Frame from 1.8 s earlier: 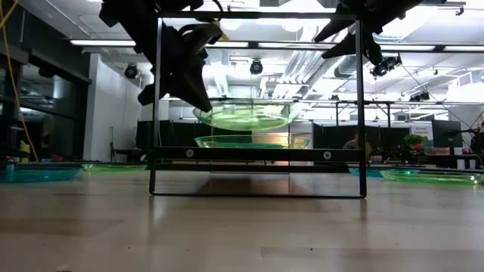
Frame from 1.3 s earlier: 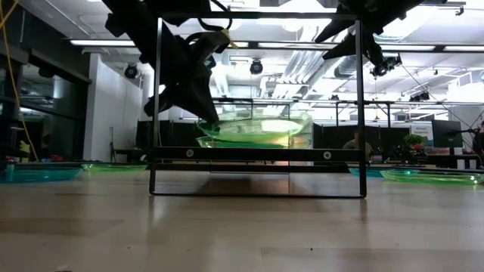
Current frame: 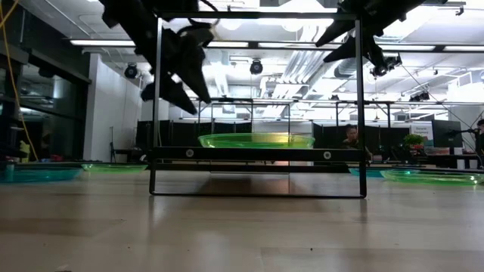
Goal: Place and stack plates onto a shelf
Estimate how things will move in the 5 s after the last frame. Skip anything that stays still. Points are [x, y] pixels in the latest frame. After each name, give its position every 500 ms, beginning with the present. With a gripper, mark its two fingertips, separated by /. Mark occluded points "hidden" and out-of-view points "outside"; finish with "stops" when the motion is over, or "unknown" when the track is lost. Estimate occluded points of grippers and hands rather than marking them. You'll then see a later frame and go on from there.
blue plate: [384, 172] [384, 172] [384, 172] [384, 172] [384, 172] [385, 172] [386, 172] [390, 161] [362, 134] [312, 122] [262, 123]
robot's left gripper: [197, 113]/[209, 103] [197, 42]/[202, 26] [186, 38]/[188, 19] [186, 39]/[188, 20] [186, 40]/[188, 21] [185, 43]/[188, 25] stops
robot's right gripper: [316, 47]/[324, 60] [313, 52]/[321, 65] [313, 51]/[321, 64] [339, 122]/[354, 129] [355, 154]/[364, 149] [366, 173]/[374, 167] [375, 179]/[380, 175] [381, 166]/[381, 166] [364, 116]/[364, 116] [297, 59]/[297, 59] [263, 104]/[263, 104]

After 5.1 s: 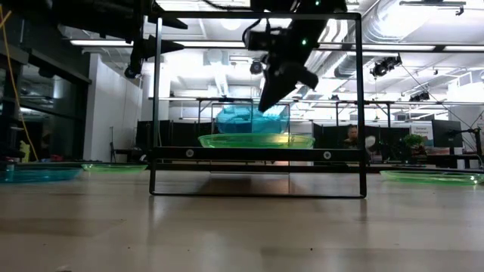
blue plate: [252, 123] [247, 129] [247, 140] stops
green plate: [114, 167] [114, 167] [114, 167] [114, 167] [114, 167] [114, 167] [114, 167] [114, 167] [118, 161] [129, 145] [139, 129]
robot's left gripper: [184, 46]/[187, 29] [184, 47]/[187, 29] [184, 47]/[187, 29] [184, 47]/[187, 29] [184, 46]/[187, 29] [174, 68]/[182, 56] [130, 137]/[138, 139] [123, 153]/[134, 157] [117, 166]/[127, 172] [124, 168]/[124, 168] [142, 118]/[142, 118]
robot's right gripper: [262, 111]/[262, 111] [256, 120]/[256, 120] [258, 123]/[258, 120] [272, 95]/[273, 96] [312, 70]/[318, 83] [312, 55]/[318, 71] [313, 58]/[319, 75] [314, 62]/[320, 77] stops

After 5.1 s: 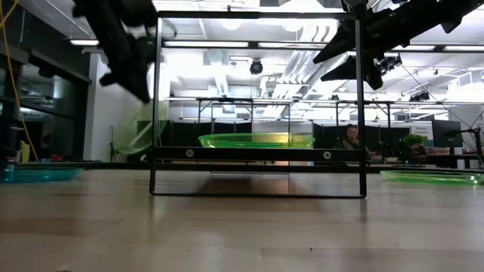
green plate: [141, 126] [197, 71] [228, 93] [238, 108] [255, 116] [254, 125] [253, 135] [254, 136] [257, 141] stops
robot's left gripper: [147, 105]/[147, 105] [162, 57]/[162, 57] [182, 95]/[182, 95] [188, 104]/[187, 104] [214, 85]/[203, 92] [204, 96]/[187, 105] [190, 96]/[187, 93] [184, 139]/[184, 139] [198, 130]/[198, 130] [208, 65]/[208, 65] [210, 0]/[210, 0]
robot's right gripper: [314, 63]/[321, 78] [314, 64]/[321, 79] [315, 66]/[322, 81] [316, 68]/[323, 83] [316, 69]/[324, 84] [316, 69]/[324, 84] [316, 68]/[323, 83] [317, 70]/[324, 85] [318, 72]/[325, 86] [316, 70]/[324, 84] [313, 62]/[320, 78]

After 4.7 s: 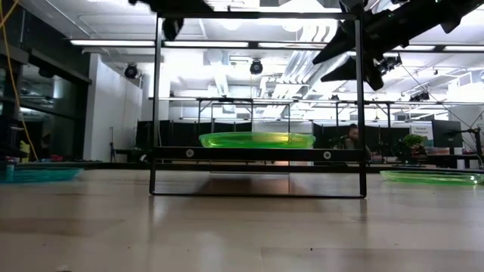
blue plate: [36, 175] [36, 175] [36, 175] [36, 175] [36, 175] [36, 175] [33, 175] [42, 172] [90, 153] [186, 91] [216, 99]
robot's left gripper: [212, 14]/[212, 14] [208, 6]/[208, 6] [208, 11]/[208, 11] [138, 112]/[132, 106] [102, 154]/[85, 148] [83, 173]/[65, 168] [76, 178]/[64, 175] [67, 176]/[63, 175] [127, 140]/[127, 140] [174, 82]/[174, 82] [188, 105]/[188, 105]

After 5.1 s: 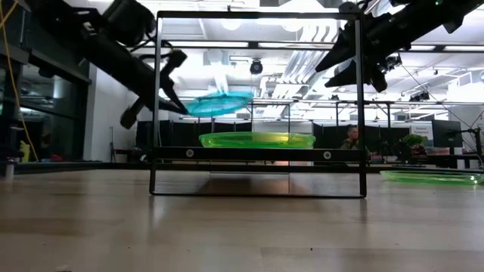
blue plate: [219, 104] [238, 118] [245, 131] [245, 136] [245, 136] [246, 139] stops
robot's left gripper: [188, 112]/[188, 112] [214, 124]/[214, 124] [214, 132]/[215, 131] [217, 126]/[225, 117] [223, 123]/[232, 113] [223, 124]/[231, 117] [216, 57]/[220, 46] [192, 23]/[192, 8] [191, 29]/[192, 15] stops
robot's right gripper: [316, 71]/[325, 85] [316, 71]/[325, 85] [318, 74]/[326, 87] [318, 74]/[326, 87] [318, 74]/[326, 87] [318, 74]/[326, 87] [318, 73]/[326, 87] [317, 72]/[326, 87] [381, 120]/[397, 133] [419, 135]/[434, 136] [435, 175]/[439, 166]

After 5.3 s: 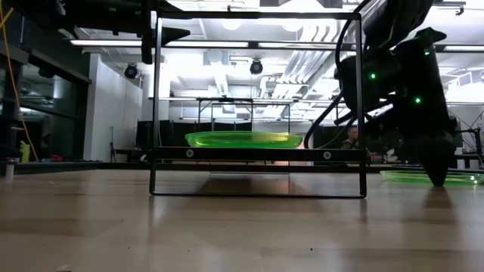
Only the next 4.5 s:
green plate: [434, 178] [433, 176] [432, 175] [429, 177] stops
robot's right gripper: [439, 185]/[440, 173] [447, 182]/[447, 181] [427, 172]/[427, 172] [417, 143]/[417, 143] [423, 171]/[428, 166] [430, 185]/[431, 177] [440, 182]/[440, 182] [404, 139]/[404, 139] [402, 155]/[404, 153] [393, 168]/[399, 163]

